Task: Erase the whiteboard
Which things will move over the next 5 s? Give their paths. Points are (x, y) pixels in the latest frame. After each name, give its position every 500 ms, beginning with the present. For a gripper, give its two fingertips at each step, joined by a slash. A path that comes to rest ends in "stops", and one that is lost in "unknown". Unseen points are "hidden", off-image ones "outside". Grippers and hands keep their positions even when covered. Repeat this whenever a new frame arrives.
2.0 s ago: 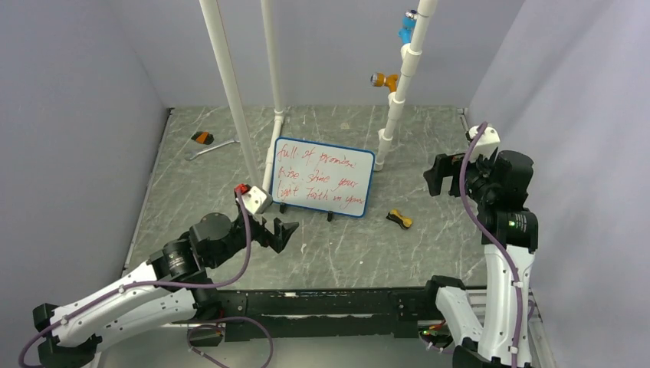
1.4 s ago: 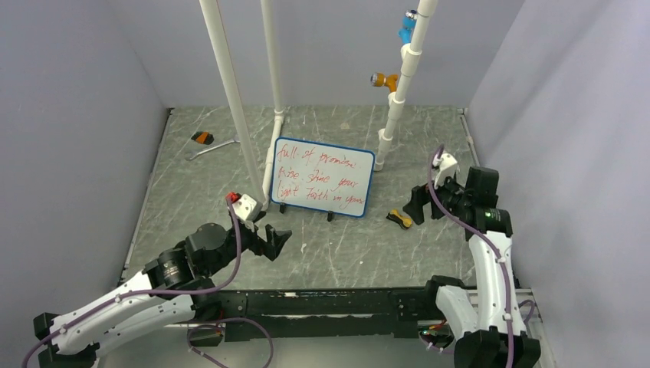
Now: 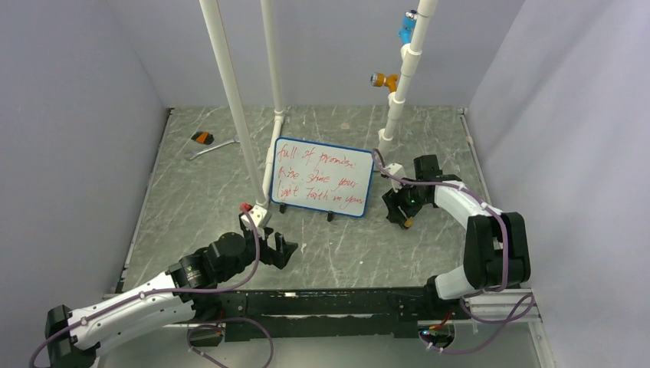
blue-framed whiteboard: (322, 177) (322, 177) (322, 177) (322, 177) (322, 177) (322, 177) (322, 177) (321, 177) (322, 175) (331, 167) (363, 206)
yellow and black eraser: (401, 220) (399, 223) (355, 244) (327, 249) (316, 248) stops
wire stand with black feet: (308, 200) (308, 200) (308, 200) (308, 200) (308, 200) (308, 200) (308, 200) (307, 200) (307, 200) (308, 198) (302, 183)
robot's left gripper: (273, 230)/(296, 244) (273, 226)/(296, 240) (263, 226)/(287, 241) (249, 231)/(274, 240) (254, 233)/(279, 243) (268, 230)/(292, 243) (269, 229)/(293, 242) (269, 230)/(293, 243) (268, 230)/(291, 243) (270, 230)/(292, 246) (294, 232)/(309, 258)
robot's right gripper: (390, 220)/(401, 209) (395, 223)/(397, 221) (354, 248)/(354, 246) (316, 257)/(314, 245) (339, 224)/(339, 204) (370, 194)/(382, 184) (357, 184)/(361, 180) (351, 178)/(352, 177) (353, 175)/(353, 175) (363, 163)/(363, 163) (396, 200)/(396, 199)

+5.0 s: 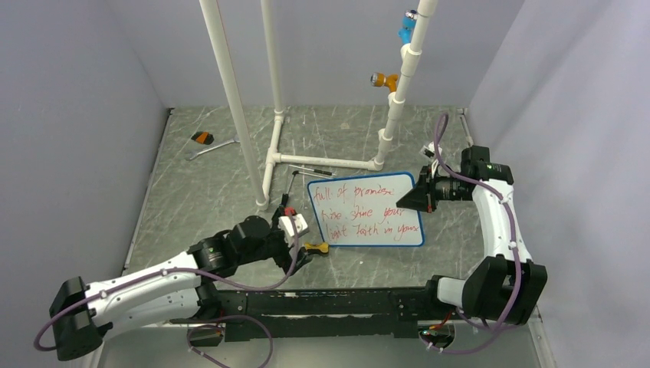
blue-framed whiteboard: (366, 210) (366, 211) (366, 210) (366, 210) (356, 214) (352, 217) stops
yellow and black eraser: (316, 248) (316, 248) (315, 248) (313, 247) (299, 223) (297, 205) (298, 204) (299, 204) stops
robot's left gripper: (297, 231)/(311, 258) (319, 231)/(323, 252) (317, 242)/(319, 255) (318, 249)/(318, 249) (301, 224)/(301, 224) (296, 201)/(297, 201) (304, 204)/(304, 204) (300, 200)/(301, 200) (301, 207)/(302, 207) (301, 195)/(302, 195) (299, 210)/(299, 210)
robot's right gripper: (397, 203)/(398, 202) (398, 203)/(398, 203) (398, 203)/(398, 203) (398, 203)/(398, 203) (390, 206)/(390, 205) (381, 210)/(381, 209) stops

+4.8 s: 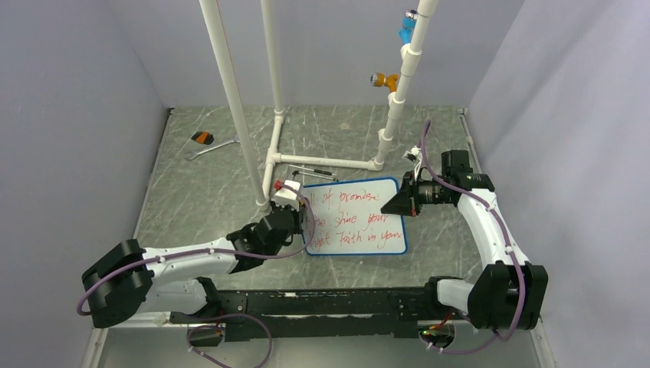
robot's left gripper: (301, 206)/(302, 207) (298, 202)/(299, 202) (302, 211)/(302, 212) (296, 204)/(297, 204) (305, 220)/(305, 220) (290, 204)/(291, 204) (299, 211)/(300, 211) (301, 196)/(301, 196) (300, 207)/(300, 207) (302, 208)/(303, 209) (306, 206)/(307, 206)

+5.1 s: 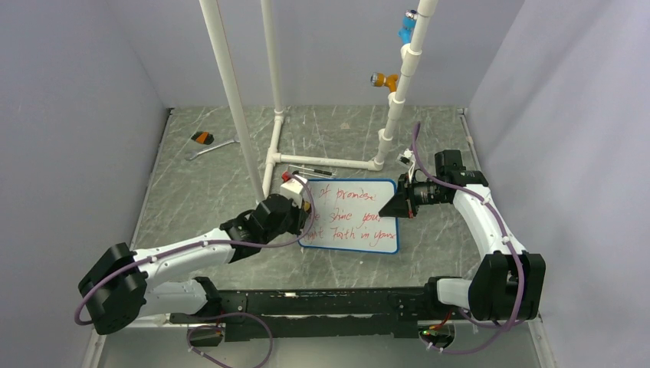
yellow and black eraser: (306, 207) (304, 198) (308, 208) (307, 196) (307, 200) (308, 200) (304, 197) (309, 187) (305, 185) (312, 185) (313, 184)
robot's left gripper: (306, 213)/(306, 213) (302, 204)/(303, 204) (310, 211)/(310, 211) (304, 204)/(304, 204) (309, 205)/(310, 205) (310, 199)/(311, 200) (302, 200)/(303, 200) (309, 192)/(309, 192) (301, 191)/(301, 191) (315, 192)/(315, 192) (300, 184)/(300, 184)

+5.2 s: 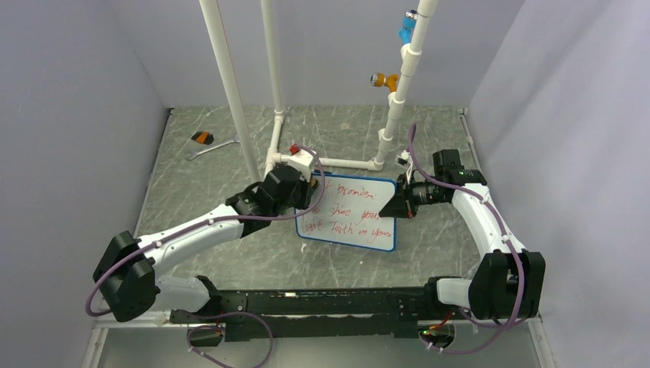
yellow and black eraser: (312, 184) (303, 183) (307, 185) (309, 187) (312, 190) (316, 195) (313, 192) (314, 191) (323, 195) (312, 185) (322, 192)
robot's left gripper: (311, 190)/(311, 190) (302, 188)/(302, 188) (314, 197)/(315, 198) (316, 199)/(316, 199) (308, 194)/(308, 194) (316, 203)/(317, 203) (314, 201)/(315, 201) (309, 194)/(310, 194) (322, 201)/(322, 201) (311, 193)/(311, 193) (316, 195)/(316, 195)

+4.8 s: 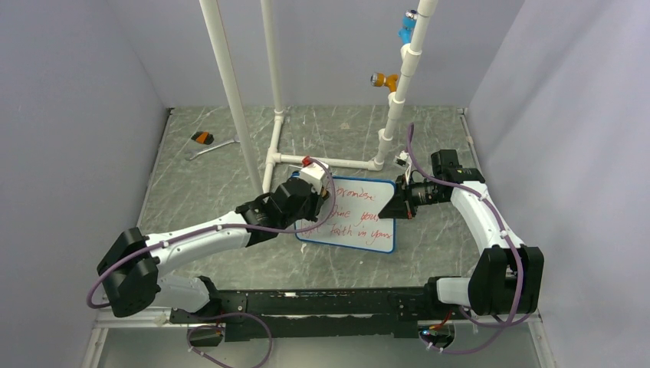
robot's left gripper: (320, 199)/(321, 199) (318, 196)/(319, 196) (314, 189)/(314, 189) (325, 198)/(325, 198) (320, 193)/(321, 194) (319, 193)/(320, 193) (325, 197)/(326, 197) (319, 189)/(319, 189) (332, 197)/(332, 197) (320, 186)/(320, 186) (331, 200)/(332, 200)

